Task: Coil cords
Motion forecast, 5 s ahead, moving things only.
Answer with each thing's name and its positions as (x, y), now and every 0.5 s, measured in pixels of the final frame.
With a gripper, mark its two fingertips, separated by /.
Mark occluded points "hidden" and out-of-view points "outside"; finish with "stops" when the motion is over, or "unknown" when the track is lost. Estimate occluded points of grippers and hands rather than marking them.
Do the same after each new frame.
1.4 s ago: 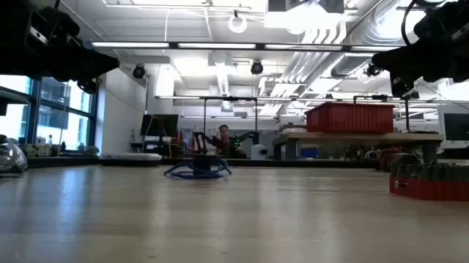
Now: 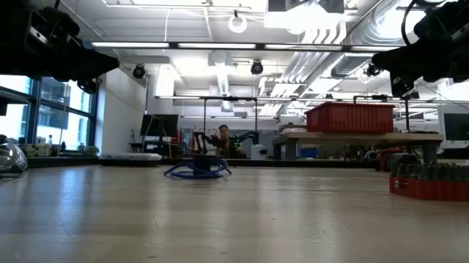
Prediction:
blue cord: (198, 169) (198, 169) (198, 169) (198, 169) (198, 169) (198, 169) (198, 169) (200, 151) (202, 127) (205, 103) (199, 106)
black spool: (202, 165) (202, 165) (202, 165) (202, 165) (202, 165) (202, 165) (202, 165) (204, 137) (205, 101) (207, 66) (174, 28)
left gripper: (119, 61)/(118, 65) (119, 61)/(118, 65) (119, 61)/(119, 65) (116, 14)/(112, 17) (147, 74)/(136, 78) (172, 117)/(157, 126) (190, 137)/(175, 152) (201, 117)/(189, 130) (210, 88)/(202, 96) (219, 58)/(215, 62) (205, 15)/(202, 17)
right gripper: (372, 58)/(372, 61) outside outside (289, 28)/(291, 31) (283, 52)/(285, 55) (287, 72)/(291, 76) (308, 84)/(312, 91) (298, 66)/(301, 72) (281, 41)/(283, 45) (264, 15)/(265, 18) (260, 6)/(261, 8)

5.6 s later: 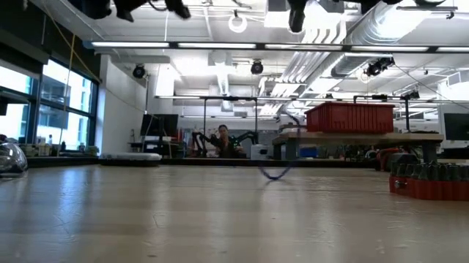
blue cord: (267, 124) (226, 134) (234, 122) (250, 108) (258, 101) (237, 116) (231, 123) (231, 123) (233, 123) (239, 124) (240, 122)

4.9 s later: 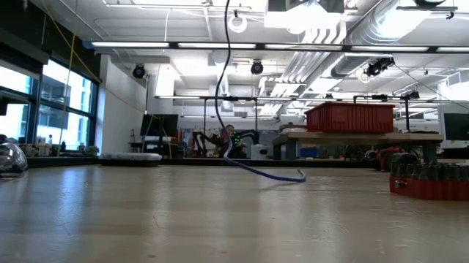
blue cord: (236, 121) (256, 125) (251, 123) (256, 121) (249, 120) (245, 116) (242, 113) (242, 112) (243, 112) (247, 107) (258, 91)

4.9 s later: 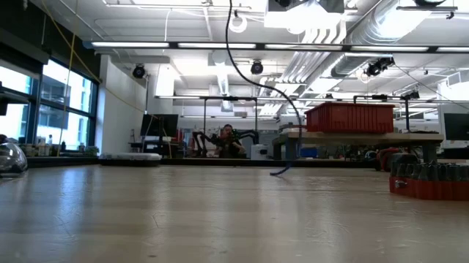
blue cord: (264, 89) (237, 97) (195, 99) (186, 110) (217, 119) (224, 121) (225, 121) (224, 121) (234, 123) (243, 124) (245, 125)

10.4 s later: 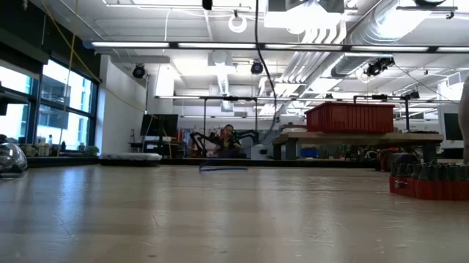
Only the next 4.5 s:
blue cord: (254, 120) (248, 120) (249, 120) (243, 119) (232, 117) (216, 113) (203, 110) (204, 110) (207, 110) (221, 108)

